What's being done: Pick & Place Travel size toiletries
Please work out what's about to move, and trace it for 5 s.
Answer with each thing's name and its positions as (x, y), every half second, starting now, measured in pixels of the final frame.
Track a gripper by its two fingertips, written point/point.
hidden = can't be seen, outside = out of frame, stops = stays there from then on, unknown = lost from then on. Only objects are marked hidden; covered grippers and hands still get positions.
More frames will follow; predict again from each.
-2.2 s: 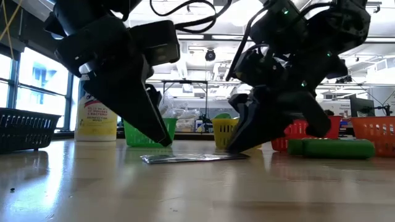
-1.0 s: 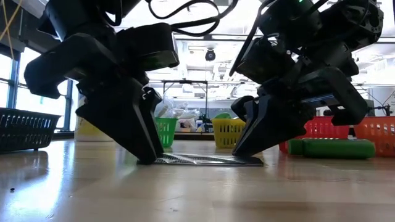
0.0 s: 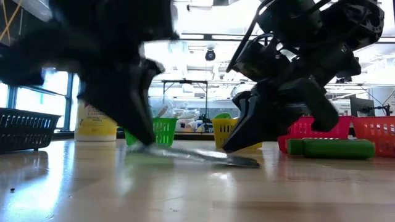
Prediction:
black comb in clear wrapper: (194, 157) (188, 143) (184, 155) (183, 158) (183, 158) (197, 158) (216, 158) (216, 157) (216, 160) stops
robot's left gripper: (157, 132)/(157, 132) (157, 107)/(157, 107) (155, 107)/(155, 107) (147, 115)/(139, 117) (152, 137)/(127, 149) (147, 159)/(131, 165) (149, 179)/(147, 180) (151, 161)/(151, 161) (157, 149)/(156, 149) (181, 131)/(164, 140) (182, 156)/(166, 166)
robot's right gripper: (224, 149)/(224, 149) (220, 127)/(220, 127) (229, 67)/(213, 80) (228, 110)/(215, 119) (226, 154)/(216, 156) (223, 152)/(216, 153) (221, 149)/(214, 151) (216, 145)/(210, 147) (218, 142)/(208, 146) (227, 157)/(218, 159) (228, 157)/(219, 160)

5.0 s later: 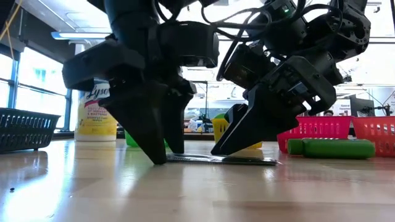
black comb in clear wrapper: (218, 160) (229, 159) (217, 158) (207, 157) (209, 157) (210, 156) (210, 156) (210, 156) (212, 158) (202, 157) (208, 156)
orange plastic basket: (384, 136) (384, 136) (384, 136) (385, 136) (386, 136) (388, 136) (390, 136) stops
robot's left gripper: (182, 156)/(166, 166) (182, 168)/(182, 168) (174, 151)/(174, 151) (177, 134)/(177, 134) (174, 126)/(174, 126) (184, 136)/(172, 143) (189, 137)/(169, 149) (181, 153)/(163, 157) (170, 170)/(169, 170) (179, 145)/(179, 145) (183, 136)/(183, 136)
robot's right gripper: (228, 157)/(219, 160) (227, 155)/(217, 158) (231, 121)/(219, 128) (237, 128)/(226, 132) (241, 137)/(229, 141) (243, 138)/(230, 143) (253, 139)/(236, 146) (258, 147)/(240, 151) (252, 147)/(238, 150) (255, 147)/(239, 150) (250, 142)/(235, 147)

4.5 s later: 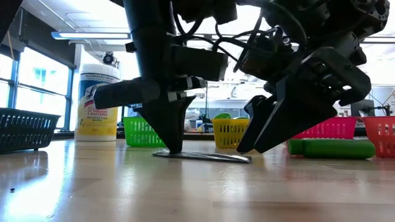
black comb in clear wrapper: (202, 157) (208, 156) (214, 155) (212, 155) (211, 155) (210, 154) (218, 156) (218, 156) (217, 156) (223, 157) (225, 158)
robot's left gripper: (179, 145)/(179, 145) (183, 136)/(183, 136) (171, 135)/(170, 136) (167, 147)/(166, 148) (167, 148)/(167, 148) (157, 143)/(157, 143) (158, 130)/(158, 130) (182, 110)/(182, 110) (187, 137)/(187, 137) (175, 155)/(175, 155) (176, 155)/(176, 155)
robot's right gripper: (255, 147)/(239, 150) (250, 142)/(235, 147) (239, 138)/(231, 147) (233, 145)/(229, 153) (225, 168)/(225, 165) (228, 157)/(228, 157) (231, 112)/(231, 112) (243, 124)/(243, 124) (254, 164)/(254, 164) (245, 164)/(245, 164) (246, 157)/(246, 157)

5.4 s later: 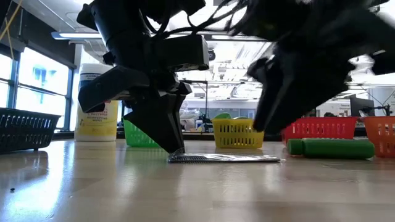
black comb in clear wrapper: (225, 158) (224, 158) (214, 160) (210, 160) (219, 154) (231, 133) (251, 106) (287, 78) (313, 73) (326, 102) (334, 119)
robot's left gripper: (179, 154)/(179, 154) (186, 150)/(186, 150) (186, 150)/(186, 150) (185, 150)/(185, 150) (184, 150)/(184, 150) (174, 143)/(174, 143) (146, 109)/(146, 109) (143, 113)/(143, 113) (153, 115)/(153, 115) (159, 115)/(159, 115) (156, 116)/(156, 116)
robot's right gripper: (263, 132)/(254, 130) (267, 164)/(248, 156) (261, 190)/(252, 185) (251, 186)/(251, 186) (254, 152)/(254, 152) (254, 132)/(254, 132) (279, 81)/(279, 81) (304, 35)/(304, 35) (334, 74)/(334, 74) (309, 90)/(309, 90) (309, 94)/(308, 97)

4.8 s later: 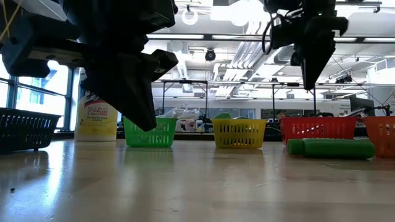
black comb in clear wrapper: (334, 119) (333, 119) (331, 121) (327, 114) (323, 108) (307, 120) (306, 125) stops
robot's left gripper: (157, 116)/(157, 116) (155, 117)/(155, 117) (156, 119)/(156, 119) (146, 131)/(146, 131) (148, 130)/(148, 130) (148, 130)/(148, 130) (144, 131)/(144, 131) (174, 77)/(174, 77) (228, 53)/(228, 53) (281, 96)/(281, 96) (308, 115)/(313, 120)
robot's right gripper: (309, 91)/(308, 92) (324, 126)/(318, 126) (328, 139)/(322, 137) (328, 134)/(323, 132) (320, 118)/(317, 116) (311, 119)/(313, 118) (298, 119)/(298, 119) outside outside (315, 10)/(315, 10) (315, 19)/(315, 19)

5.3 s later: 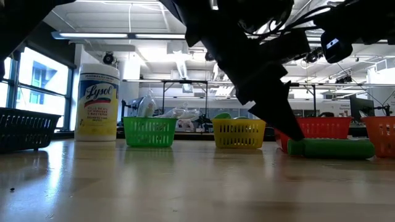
green travel bottle: (331, 149) (331, 149) (333, 147) (335, 145) (325, 93) (268, 67) (222, 77) (224, 91) (229, 112) (239, 120) (239, 120)
robot's left gripper: (299, 119)/(304, 124) (297, 121)/(302, 124) (303, 138)/(307, 143) (302, 139)/(303, 141) (280, 83)/(280, 83) (240, 59)/(241, 59) (205, 66)/(203, 69) (215, 79)/(210, 82) (221, 104)/(216, 106) (230, 108)/(217, 116) (218, 85)/(207, 89)
robot's right gripper: (315, 19)/(315, 19) (312, 21)/(312, 21) (311, 24)/(311, 24) (311, 24)/(311, 24) (319, 24)/(318, 24) (320, 20)/(320, 20) (314, 23)/(313, 23) (312, 22)/(312, 22) (312, 17)/(311, 17) (306, 20)/(306, 20) (306, 25)/(306, 25)

